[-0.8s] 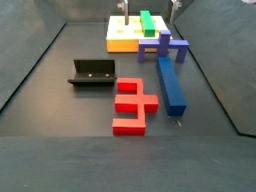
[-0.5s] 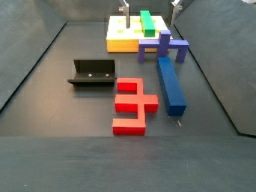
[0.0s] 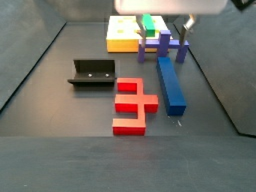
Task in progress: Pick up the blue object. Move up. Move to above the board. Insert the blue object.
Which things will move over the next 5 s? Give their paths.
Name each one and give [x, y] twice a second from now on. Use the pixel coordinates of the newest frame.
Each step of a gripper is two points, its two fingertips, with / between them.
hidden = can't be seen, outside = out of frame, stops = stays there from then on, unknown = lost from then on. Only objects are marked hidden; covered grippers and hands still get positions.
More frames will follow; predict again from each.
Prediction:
long blue bar: [171, 86] [171, 86] [171, 86] [171, 86] [171, 86] [175, 87] [175, 86] [175, 85] [176, 77] [188, 48] hidden
gripper: [144, 45]/[179, 45] [150, 60]/[182, 60] [152, 72]/[182, 72] [154, 76]/[184, 76] [155, 78]/[184, 78] [164, 78]/[177, 78] [163, 78]/[177, 78] [163, 76]/[176, 76] [163, 72]/[177, 73] [169, 44]/[185, 44] outside

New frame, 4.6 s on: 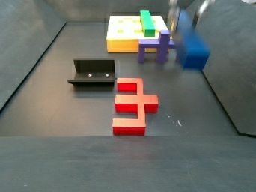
long blue bar: [191, 42] hidden hidden hidden hidden [130, 0] [128, 9] [128, 19] [129, 21] [129, 22] [129, 23]
gripper: [174, 28]/[191, 29] outside outside outside outside outside [122, 1]/[132, 1] [123, 14]/[133, 14] [124, 17]/[133, 17] stops

